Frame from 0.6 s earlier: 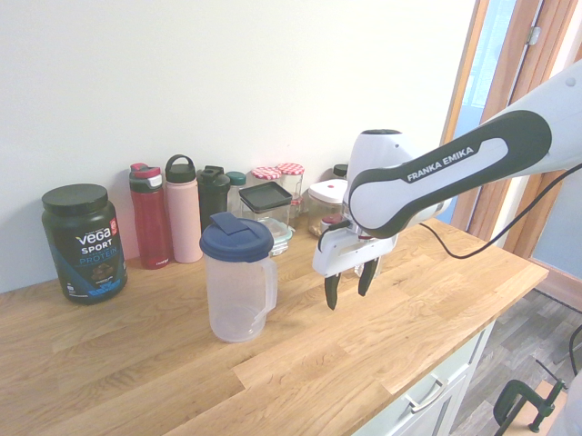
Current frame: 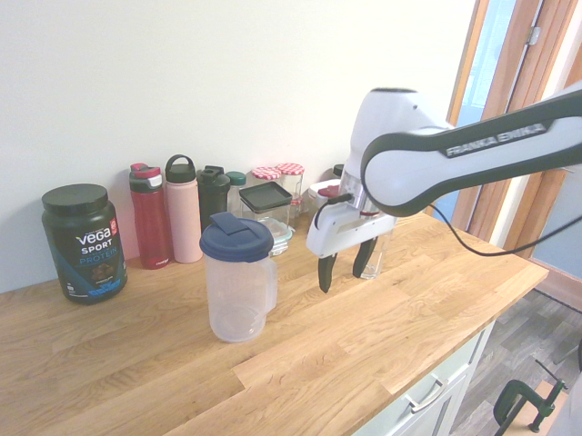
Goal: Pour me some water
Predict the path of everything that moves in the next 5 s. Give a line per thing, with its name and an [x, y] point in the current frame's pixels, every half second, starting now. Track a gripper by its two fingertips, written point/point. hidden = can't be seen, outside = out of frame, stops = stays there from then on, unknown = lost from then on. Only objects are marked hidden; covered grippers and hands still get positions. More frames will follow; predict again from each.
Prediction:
clear pitcher with blue lid: [238, 278] [238, 278] [238, 278] [238, 276] [238, 274] [241, 272] [284, 265] [365, 250] [415, 246] [453, 239] [469, 230]
Franka robot gripper: [325, 292]/[356, 277] [287, 298]/[320, 280] [250, 303]/[284, 283] [250, 294]/[275, 279] [255, 289]/[268, 280] [261, 285]/[271, 278] [308, 275]/[317, 270] [397, 254]/[401, 250] [449, 246]/[449, 242] [488, 233]/[484, 227] [502, 217]/[496, 213]

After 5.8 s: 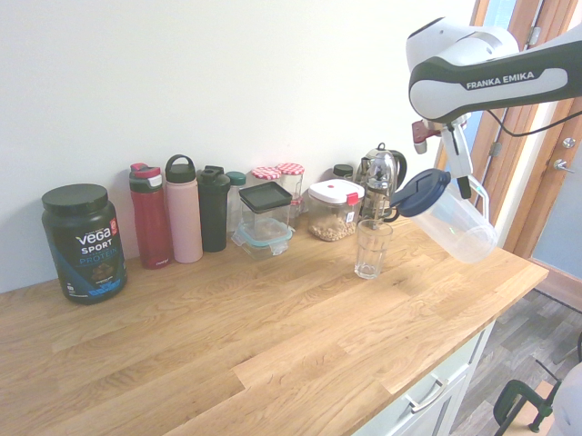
clear pitcher with blue lid: [446, 215] [441, 213] [436, 212] [451, 218] [455, 246] [388, 246] [321, 245] [263, 255] [238, 272] stops
Franka robot gripper: [467, 198]/[462, 194] [458, 195]/[454, 191] [449, 192]/[446, 188] [477, 201]/[473, 197] [486, 235]/[482, 231] [414, 244]/[415, 240] [341, 252]/[348, 248] [280, 267]/[290, 262] [256, 284]/[266, 279] [253, 290]/[268, 281] [252, 294]/[274, 281]

